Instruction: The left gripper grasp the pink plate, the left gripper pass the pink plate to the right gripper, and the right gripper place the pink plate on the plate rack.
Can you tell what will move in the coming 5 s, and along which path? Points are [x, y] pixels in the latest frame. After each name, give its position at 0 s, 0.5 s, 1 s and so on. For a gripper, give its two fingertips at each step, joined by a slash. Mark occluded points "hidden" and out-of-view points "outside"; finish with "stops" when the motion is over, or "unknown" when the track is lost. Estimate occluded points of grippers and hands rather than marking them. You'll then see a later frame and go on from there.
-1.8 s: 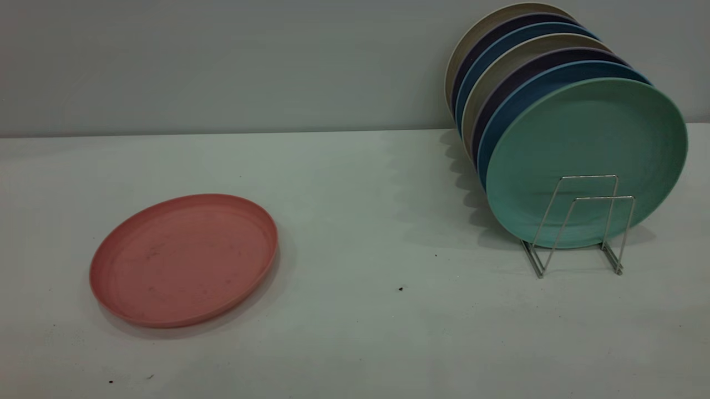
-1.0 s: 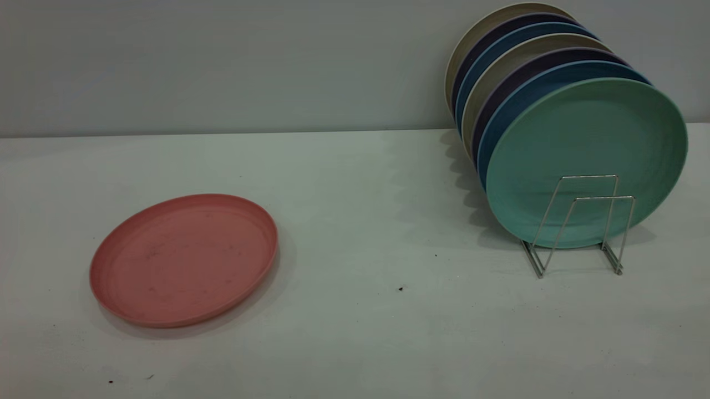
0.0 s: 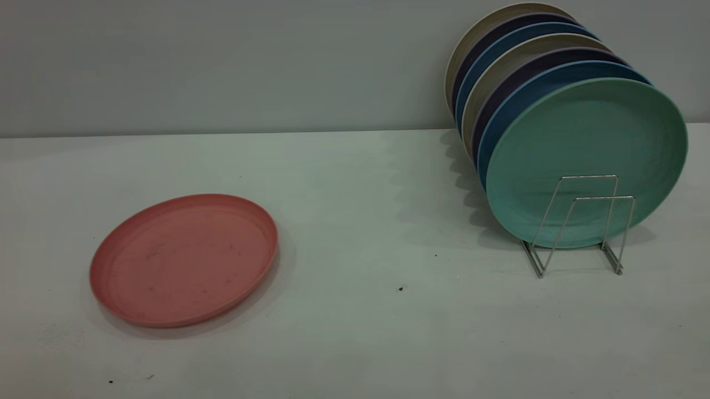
pink plate: [184, 260] [184, 260] [184, 260] [184, 260] [184, 260] [184, 260] [184, 260] [188, 258] [205, 245] [221, 190] [307, 144]
robot's left gripper: outside outside outside [41, 196]/[82, 166] [63, 270]/[98, 238] [81, 297]/[114, 266] [87, 301]/[120, 271] [96, 303]/[126, 277] [120, 300]/[135, 286] [148, 250]/[149, 249] [217, 181]/[217, 180]
robot's right gripper: outside outside outside outside outside [681, 75]/outside [658, 81]/[694, 82] [669, 76]/[708, 76] [675, 72]/outside [664, 70]/[702, 73] [604, 113]/[636, 122]

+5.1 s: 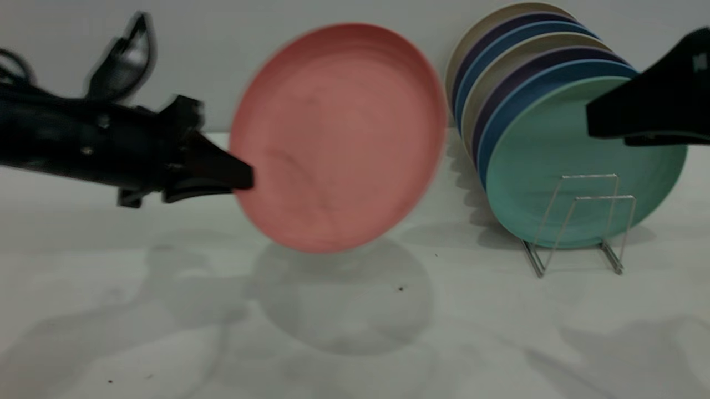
pink plate: [338, 137] [455, 158] [497, 169] [526, 162] [531, 174] [561, 215] [619, 201] [653, 182] [643, 127] [626, 86] [623, 80]
robot's left gripper: [248, 179]/[249, 179] [345, 184]/[346, 184] [377, 196]/[378, 196] [392, 190]/[394, 189] [395, 190]/[404, 183] [326, 183]/[356, 157] [223, 185]/[248, 160] [223, 187]/[248, 164] stops
robot's right gripper: [592, 121]/[623, 130] [579, 121]/[607, 132] [591, 121]/[621, 130] [599, 124]/[615, 128] [612, 143]/[616, 144] [624, 170]/[628, 169] [679, 130]/[682, 125] [694, 98]/[693, 92] [669, 44]/[668, 39] outside [645, 0]/outside

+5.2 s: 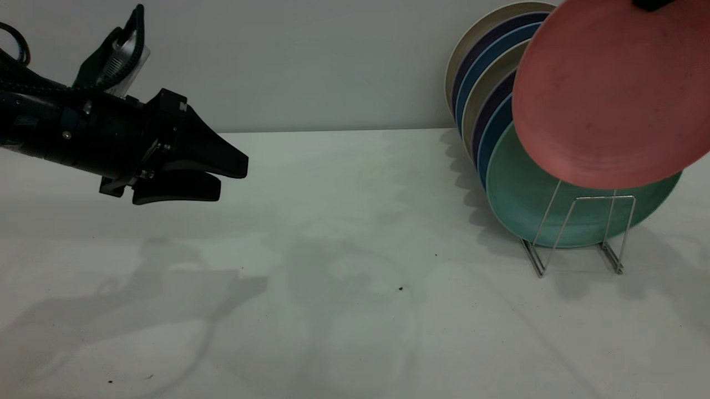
pink plate: [623, 81] [622, 91] [623, 98] [622, 92] [621, 87] [617, 87] [611, 93] [604, 105] [597, 142] [601, 172] [605, 184]
robot's right gripper: [645, 4]/outside [644, 8]/[643, 3] [647, 20]/[647, 15] outside [647, 2]/outside [636, 14]/[636, 9] [627, 23]/[627, 18] [626, 28]/[625, 21] [626, 35]/[624, 19] [631, 54]/[629, 38] [636, 68]/[646, 61]

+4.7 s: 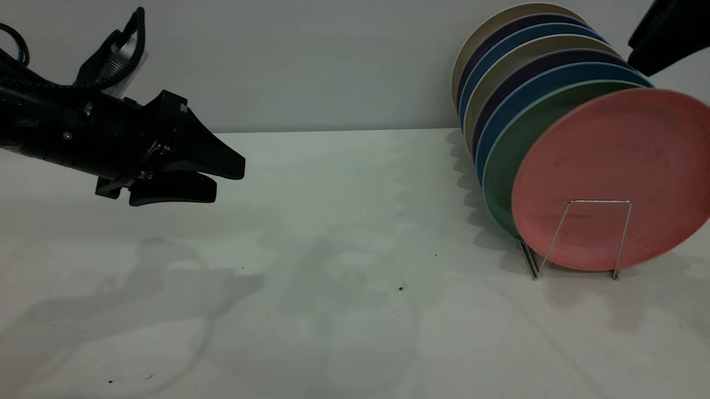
pink plate: [617, 180] [599, 186] stops
robot's left gripper: [214, 191]/[241, 168] [187, 200]/[218, 182] outside/[19, 175] outside outside outside outside outside outside outside outside
robot's right gripper: [640, 66]/[640, 51] [635, 77]/[653, 76] outside outside outside outside outside outside outside outside outside

